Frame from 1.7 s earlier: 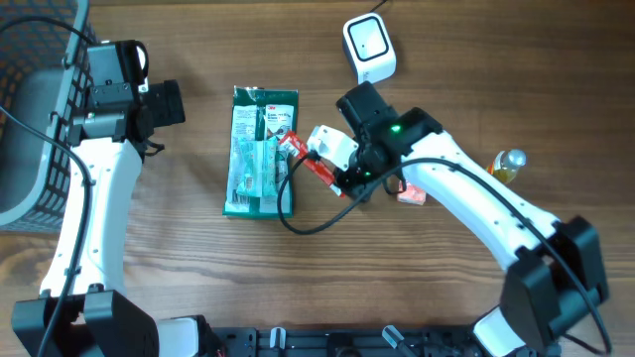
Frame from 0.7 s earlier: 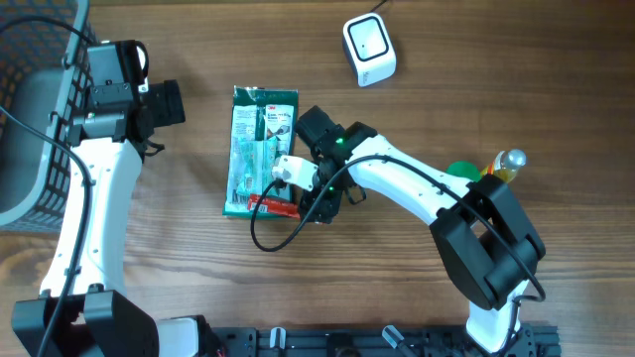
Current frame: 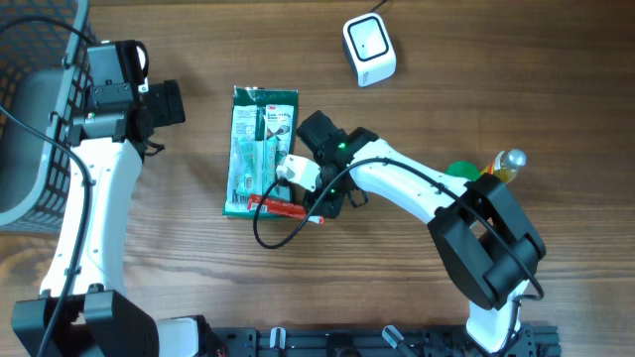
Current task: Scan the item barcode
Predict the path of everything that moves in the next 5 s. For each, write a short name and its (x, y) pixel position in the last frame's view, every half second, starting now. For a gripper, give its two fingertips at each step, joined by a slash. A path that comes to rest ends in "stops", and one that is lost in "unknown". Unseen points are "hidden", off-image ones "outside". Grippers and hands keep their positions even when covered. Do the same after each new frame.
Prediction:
red stick sachet: (286, 209) (286, 209) (286, 209) (286, 209) (285, 188) (286, 173) (291, 177) (297, 180) (310, 175) (340, 103) (365, 53)
robot's right gripper: (310, 213)/(315, 198) (309, 217)/(316, 200) (311, 214)/(317, 198) (316, 217)/(321, 205) (318, 209)/(319, 209) (327, 190)/(327, 189) (329, 192)/(329, 191) (329, 192)/(329, 191) (348, 192)/(348, 191) (362, 106)/(363, 105) (395, 57)/(395, 56)

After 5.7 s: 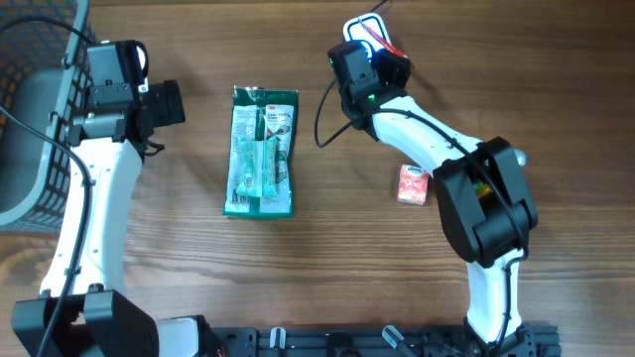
red stick sachet: (383, 42) (380, 48) hidden hidden hidden (409, 173) (411, 177) (413, 177) (413, 178) (425, 177) (426, 177)
robot's right gripper: (405, 63)/(405, 62) (397, 73)/(397, 73) (404, 95)/(405, 95) (391, 174)/(391, 173) (412, 179)/(413, 179) (408, 195)/(413, 195) (388, 175)/(400, 175) (383, 171)/(393, 172) (383, 178)/(394, 179) (396, 184)/(407, 184) (330, 153)/(340, 153)

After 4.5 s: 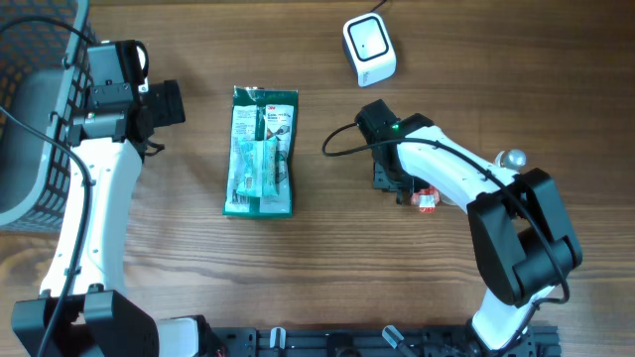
small teal wipes packet: (256, 168) (256, 168) (256, 168) (256, 168) (256, 168) (257, 168) (258, 168) (265, 173) (275, 183) (286, 192) (291, 190)
robot's right gripper: (398, 184)/(409, 184) (324, 152)/(334, 152) (274, 155)/(285, 152) (278, 152)/(291, 148) (267, 153)/(279, 150) (265, 162)/(277, 160) (266, 164)/(269, 164) (321, 133)/(322, 134) (315, 173)/(317, 173) (298, 190)/(303, 190) (289, 165)/(298, 165)

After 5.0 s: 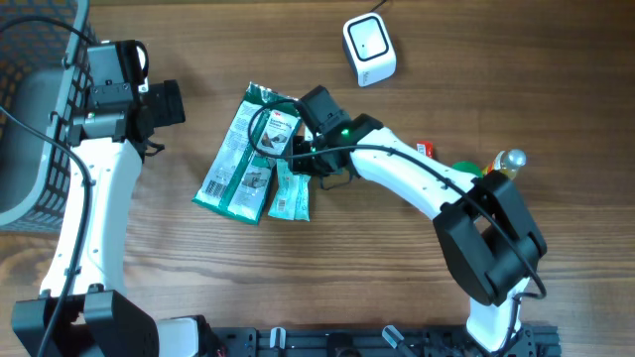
robot's right gripper: (289, 165)/(298, 165) (300, 171)/(308, 171) (327, 164)/(337, 163) (284, 178)/(289, 176) (274, 210)/(277, 208) (256, 183)/(258, 179) (278, 189)/(283, 186) (277, 190)/(284, 186) (276, 189)/(283, 185) (270, 178)/(277, 174) (265, 192)/(272, 188)

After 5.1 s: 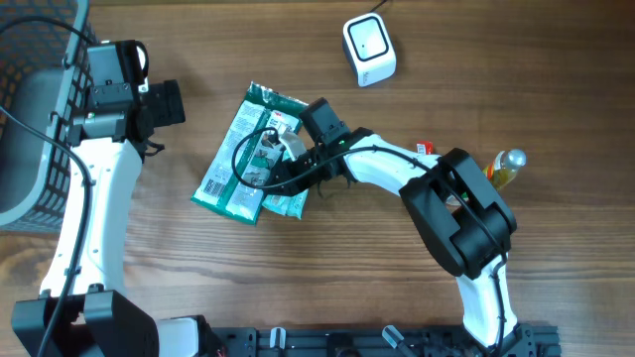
small teal wipes packet: (289, 188) (289, 188) (292, 190) (302, 201) (302, 201) (302, 199) (303, 185) (303, 177) (304, 177) (309, 177) hidden
robot's right gripper: (266, 192)/(271, 188) (271, 156)/(282, 150) (298, 168)/(310, 163) (314, 171)/(335, 165) (318, 182)/(335, 178) (316, 195)/(331, 191) (319, 174)/(320, 173) (319, 170)/(320, 170) (319, 170)/(320, 170) (327, 143)/(327, 142) (357, 35)/(358, 34)

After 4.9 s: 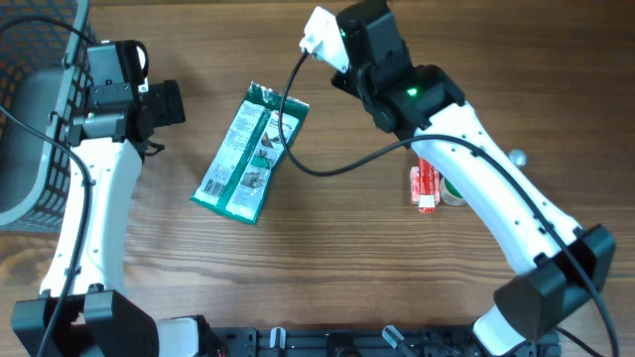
small teal wipes packet: hidden (375, 12) (375, 15) (374, 26) (372, 43) (369, 71) (376, 202) (377, 208) (377, 208) (371, 196) (371, 196)
robot's right gripper: (354, 42)/(354, 41) (380, 11)/(381, 10) (390, 11)/(390, 11) (375, 43)/(375, 43) (367, 51)/(368, 50) (381, 83)/(381, 82) (381, 191)/(389, 185) (358, 174)/(361, 173) (398, 217)/(398, 217) (394, 190)/(395, 190) (358, 170)/(358, 170)

